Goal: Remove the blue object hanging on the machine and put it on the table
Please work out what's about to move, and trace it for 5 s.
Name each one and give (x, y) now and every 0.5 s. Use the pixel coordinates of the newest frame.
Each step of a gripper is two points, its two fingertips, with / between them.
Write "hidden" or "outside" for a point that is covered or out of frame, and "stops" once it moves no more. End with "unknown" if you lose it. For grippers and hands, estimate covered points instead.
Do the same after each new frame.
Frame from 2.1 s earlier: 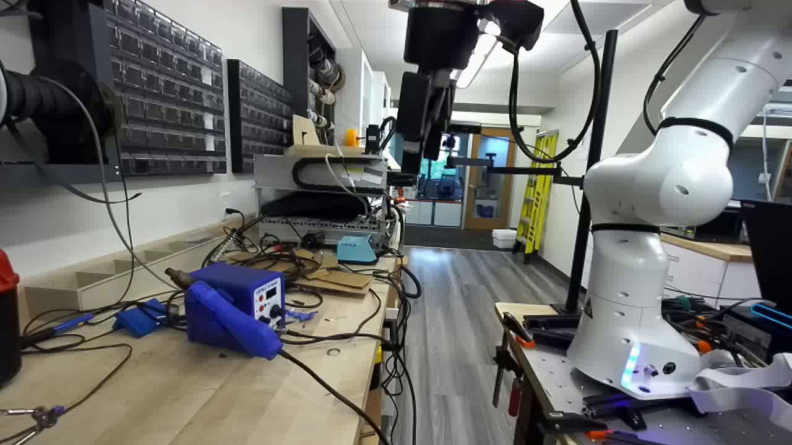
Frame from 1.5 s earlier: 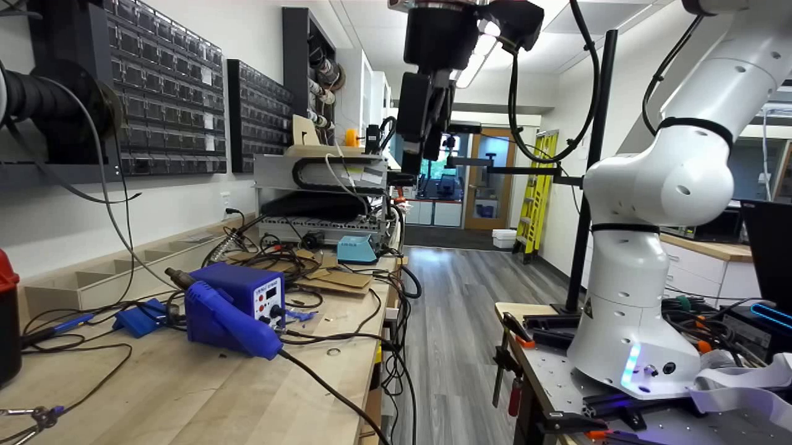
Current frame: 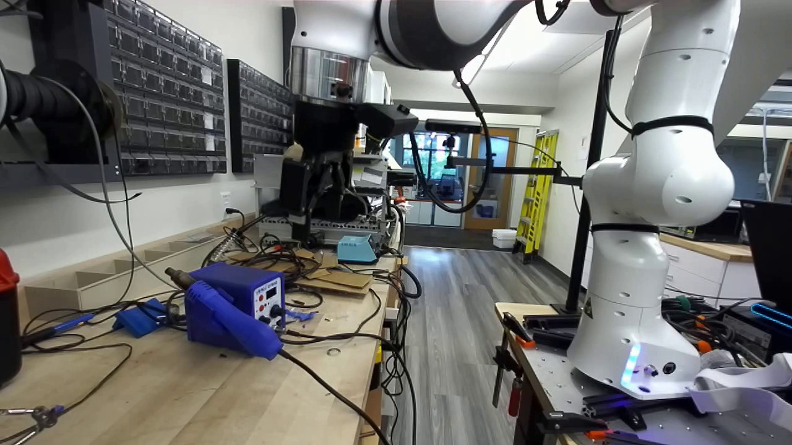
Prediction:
gripper: (329, 218)/(300, 237) (327, 218)/(298, 238) (309, 235)/(278, 256) (277, 244)/(243, 266) (264, 249)/(227, 271) (265, 252)/(228, 273) (265, 269)/(229, 294) (256, 283)/(220, 310) (247, 291)/(208, 317) (247, 294)/(208, 320) (244, 309)/(204, 336)

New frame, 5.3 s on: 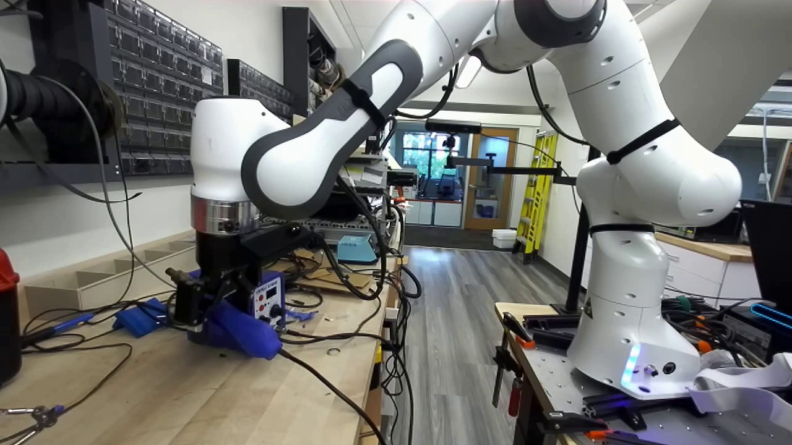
blue hot air gun: (226, 316) (229, 316) (232, 315) (233, 315) (233, 314) (233, 312) (230, 300) (213, 289) (204, 318) (211, 357) (223, 387)
gripper: (241, 313)/(202, 340) (237, 312)/(210, 329) (240, 311)/(212, 332) (244, 312)/(210, 340) (244, 310)/(227, 324) (243, 310)/(229, 320) (243, 299)/(230, 309) (222, 280)/(208, 290) (212, 309)/(198, 322) (223, 352)/(211, 367) (238, 383)/(228, 400)

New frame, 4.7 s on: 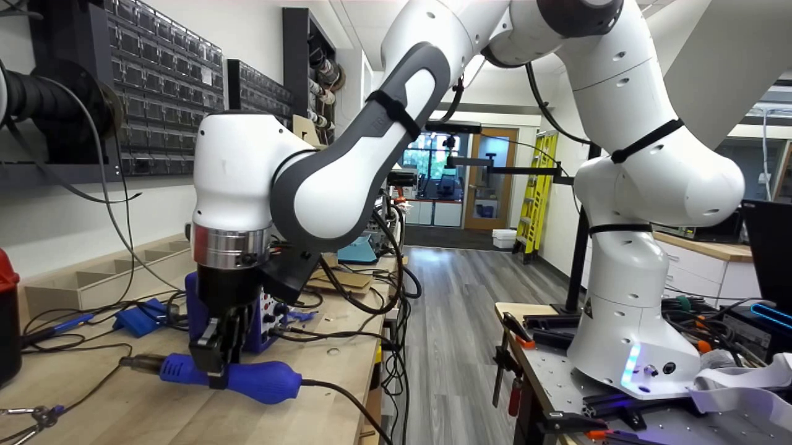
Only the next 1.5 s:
blue hot air gun: (217, 375) (227, 399) (214, 421) (217, 420)
gripper: (230, 367)/(218, 384) (245, 380)/(231, 405) (239, 359)/(213, 402) (237, 357)/(208, 400)

